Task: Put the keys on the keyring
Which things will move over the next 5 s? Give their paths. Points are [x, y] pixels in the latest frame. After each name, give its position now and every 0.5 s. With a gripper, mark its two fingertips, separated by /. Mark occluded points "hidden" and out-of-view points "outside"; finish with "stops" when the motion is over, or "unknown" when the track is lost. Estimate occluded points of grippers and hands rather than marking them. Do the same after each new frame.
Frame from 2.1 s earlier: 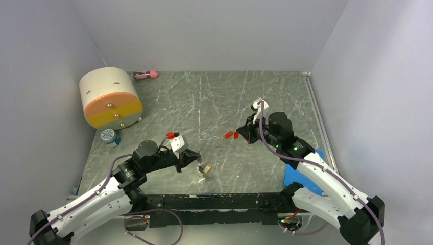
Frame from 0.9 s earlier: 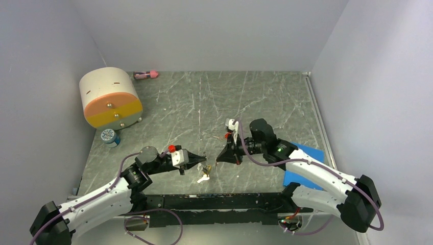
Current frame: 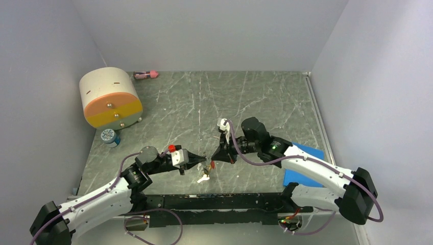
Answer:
key with red tag: [212, 164] [211, 163] [209, 163] [210, 161] [210, 160] [210, 161] [206, 164] [203, 166] [203, 164] stops
robot's right gripper: [212, 158]/[212, 157] [211, 157]/[211, 157] [211, 156]/[211, 156] [209, 155]/[209, 154] [205, 155]/[205, 155] [203, 156]/[204, 155] [199, 160]/[202, 156] [198, 162]/[202, 155] [200, 159]/[207, 147] [210, 160]/[218, 151] [202, 167]/[207, 160]

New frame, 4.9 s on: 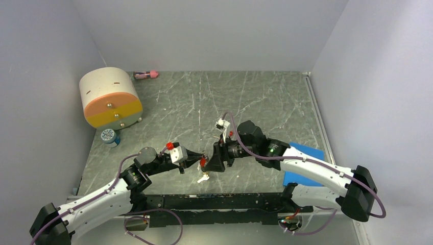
robot's right gripper: [205, 168]/[210, 161] [201, 165]/[205, 161] [205, 166]/[211, 159] [202, 167]/[206, 161] [203, 165]/[205, 162] [199, 170]/[201, 164] [209, 156]/[213, 143] [211, 157]/[213, 147] [206, 160]/[206, 153] [205, 159]/[205, 158] [206, 158]/[206, 158]

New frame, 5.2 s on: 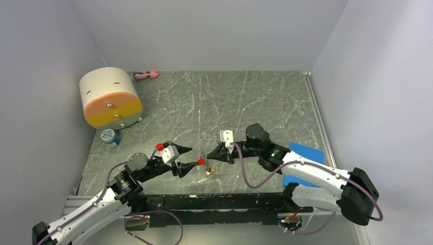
robot's left gripper: [192, 149]/[198, 161] [184, 144]/[195, 157] [196, 157]/[201, 160] [198, 157]/[203, 161] [201, 157]/[203, 159] [202, 158]/[202, 158] [200, 157]/[200, 157] [200, 160]/[200, 160] [193, 155]/[199, 160] [200, 159]/[202, 169] [204, 158]/[205, 163]

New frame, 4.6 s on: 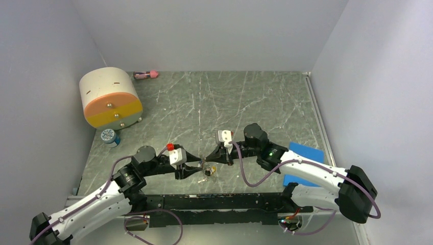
metal keyring plate with tagged keys: [206, 169] [206, 170] [206, 171] [201, 167] [198, 165] [198, 166] [198, 168] [199, 169] [201, 171] [204, 171] [205, 172]
key with red tag: [204, 164] [204, 165] [203, 166] [199, 164] [194, 163] [192, 165] [192, 166] [194, 166] [199, 165] [204, 160] [205, 161]
robot's left gripper: [201, 159]/[202, 168] [205, 158]/[205, 162] [204, 160]/[204, 160] [200, 157]/[200, 157] [196, 157]/[196, 157] [194, 159]/[194, 159] [194, 160]/[194, 160] [191, 158]/[194, 162] [194, 147]/[202, 158] [196, 147]/[201, 155] [201, 152]/[202, 161]
robot's right gripper: [206, 159]/[206, 159] [206, 160]/[206, 159] [206, 161]/[205, 157] [209, 162]/[209, 147] [205, 159]/[207, 148] [197, 158]/[197, 152] [195, 160]/[195, 158] [194, 160]/[194, 160] [201, 159]/[201, 158] [208, 155]/[208, 154] [209, 158]/[209, 158]

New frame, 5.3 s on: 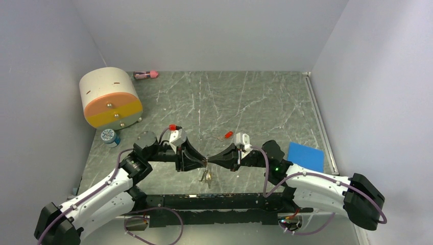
key with red tag: [205, 163] [204, 165] [205, 162] hidden hidden [207, 164] [206, 170] [206, 171] [205, 171] [199, 168] [193, 167]
robot's left gripper: [206, 160]/[206, 165] [205, 163]/[205, 163] [207, 165]/[207, 165] [209, 167]/[209, 167] [208, 167]/[209, 169] [197, 159]/[200, 169] [207, 160]/[207, 169] [209, 162]/[209, 167] [207, 164]/[207, 164] [201, 162]/[201, 162] [196, 161]/[196, 161]
robot's right gripper: [208, 159]/[208, 159] [207, 159]/[207, 159] [207, 160]/[207, 160] [207, 160]/[207, 160] [207, 159]/[207, 159] [209, 160]/[209, 159] [209, 165]/[209, 164] [209, 165]/[209, 164] [208, 164]/[208, 160] [211, 167]/[213, 149] [206, 167]/[207, 156]

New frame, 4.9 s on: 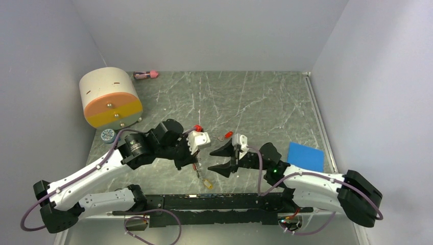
metal keyring plate with tagged keys: [200, 171] [198, 170] [198, 172] [200, 173] [202, 174] [205, 176] [205, 176] [203, 177] [211, 179] [213, 179] [214, 176]
key with red tag: [194, 167] [191, 168] [191, 169] [195, 167] [199, 165] [202, 166] [204, 167] [204, 167] hidden hidden [210, 168]
robot's left gripper: [197, 161]/[197, 161] [194, 163]/[194, 163] [193, 163]/[193, 163] [191, 156]/[194, 164] [187, 155]/[192, 167] [201, 157]/[203, 169] [203, 162]/[204, 166] [203, 165]/[203, 165] [206, 167]/[206, 167] [202, 163]/[202, 167] [185, 147]/[194, 163]
robot's right gripper: [208, 167]/[209, 154] [200, 164]/[201, 156] [194, 162]/[194, 161] [195, 162]/[195, 161] [202, 161]/[202, 160] [206, 161]/[206, 161] [206, 162]/[206, 162] [206, 163]/[206, 163] [206, 164]/[206, 163] [206, 163]/[206, 163] [211, 163]/[211, 162]

